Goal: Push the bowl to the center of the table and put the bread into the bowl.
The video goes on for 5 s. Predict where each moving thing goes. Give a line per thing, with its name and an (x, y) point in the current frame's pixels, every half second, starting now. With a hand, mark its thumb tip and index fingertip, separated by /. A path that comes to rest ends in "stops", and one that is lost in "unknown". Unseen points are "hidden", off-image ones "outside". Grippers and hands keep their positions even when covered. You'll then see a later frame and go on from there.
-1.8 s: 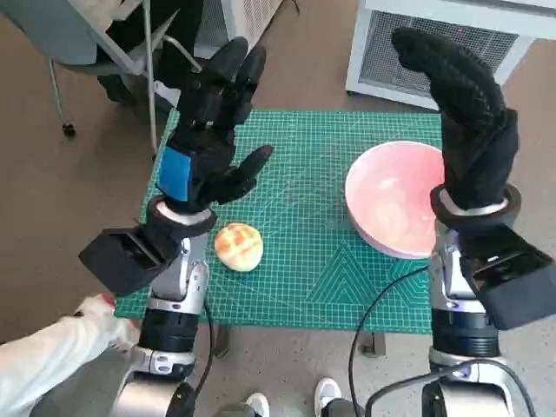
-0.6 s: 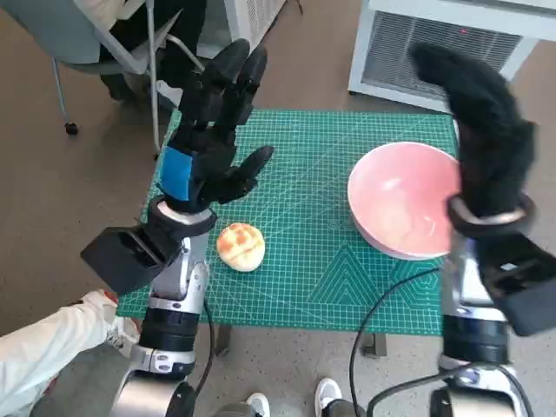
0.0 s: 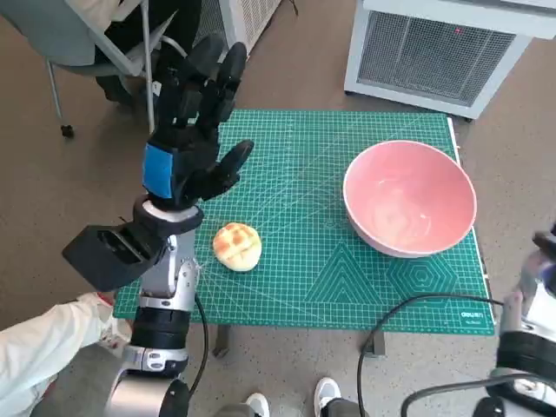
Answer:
pink bowl: (410, 199) (410, 199) (410, 199) (394, 200) (362, 200) (336, 200) (326, 200) stops
hand on the left: (251, 142)/(216, 36) (249, 142)/(214, 36) (244, 145)/(209, 42) (229, 152)/(190, 49) (212, 159)/(167, 59) (192, 166)/(143, 72) (170, 177)/(128, 89) (142, 197)/(129, 124) (125, 215)/(144, 153) (114, 230)/(165, 178) (124, 238)/(181, 196)
hand on the right: outside outside (546, 167)/(507, 157) (501, 160)/(467, 155) (461, 140)/(428, 139) (431, 126)/(399, 127) (423, 116)/(390, 116) (456, 84)/(393, 50) (471, 79)/(395, 32) (473, 86)/(394, 40) (468, 93)/(389, 50)

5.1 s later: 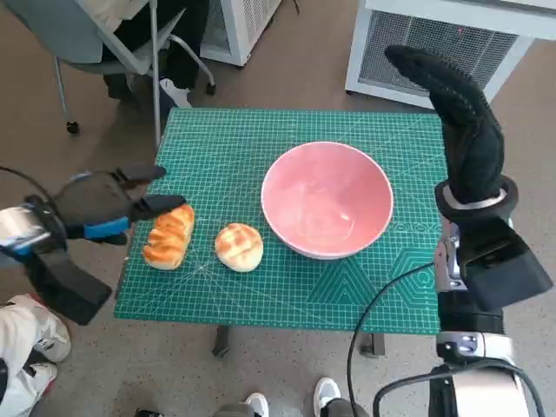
long ridged bread: (170, 235) (170, 235) (170, 235) (171, 236) (172, 236) (175, 241) (181, 183) (220, 94) (308, 120) (331, 169) (319, 183)
hand on the left: (127, 240)/(184, 200) (136, 242)/(193, 211) (144, 251)/(199, 222) (149, 253)/(200, 229) (152, 250)/(198, 232) (154, 250)/(201, 234) (155, 201)/(201, 168) (187, 123)/(238, 70) (275, 140)/(336, 97) (305, 179)/(358, 154) (296, 182)/(345, 164)
hand on the right: (467, 95)/(388, 52) (478, 98)/(400, 56) (482, 103)/(403, 60) (484, 107)/(405, 65) (486, 111)/(407, 70) (490, 111)/(412, 70) (493, 112)/(415, 70) (497, 111)/(419, 68) (499, 113)/(420, 69) (506, 115)/(429, 70) (506, 118)/(429, 75)

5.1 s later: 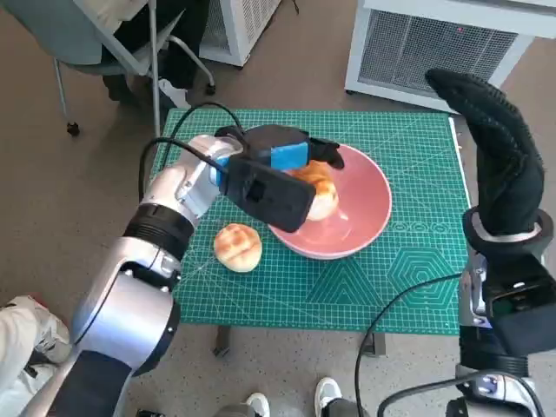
long ridged bread: (316, 186) (329, 213) (322, 215) stops
round bread bun: (239, 247) (239, 247) (239, 247) (239, 247) (239, 247) (239, 247) (240, 247) (238, 237) (250, 186) (300, 144) (342, 165)
hand on the left: (294, 182)/(342, 166) (274, 187)/(331, 138) (233, 200)/(283, 134) (205, 229)/(248, 167) (205, 243)/(245, 187) (213, 260)/(251, 212) (219, 263)/(255, 224) (217, 246)/(251, 214) (224, 196)/(256, 159) (270, 157)/(307, 118) (312, 171)/(357, 141)
hand on the right: (506, 119)/(429, 76) (507, 119)/(429, 75) (506, 122)/(427, 79) (502, 123)/(423, 82) (499, 123)/(419, 84) (500, 123)/(420, 84) (500, 123)/(419, 84) (500, 124)/(419, 85) (501, 123)/(420, 83) (500, 119)/(420, 77) (498, 113)/(419, 70)

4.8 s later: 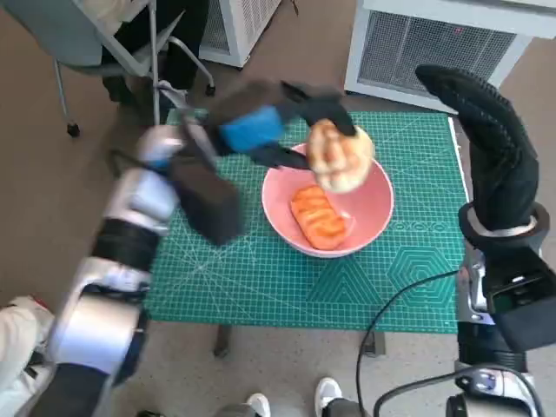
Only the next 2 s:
round bread bun: (340, 156) (346, 177) (349, 200) stops
hand on the left: (310, 164)/(354, 133) (315, 182)/(362, 154) (335, 192)/(383, 136) (322, 146)/(335, 52) (279, 136)/(248, 23)
hand on the right: (499, 114)/(419, 71) (498, 112)/(418, 69) (503, 108)/(424, 64) (510, 99)/(432, 54) (493, 74)/(413, 27)

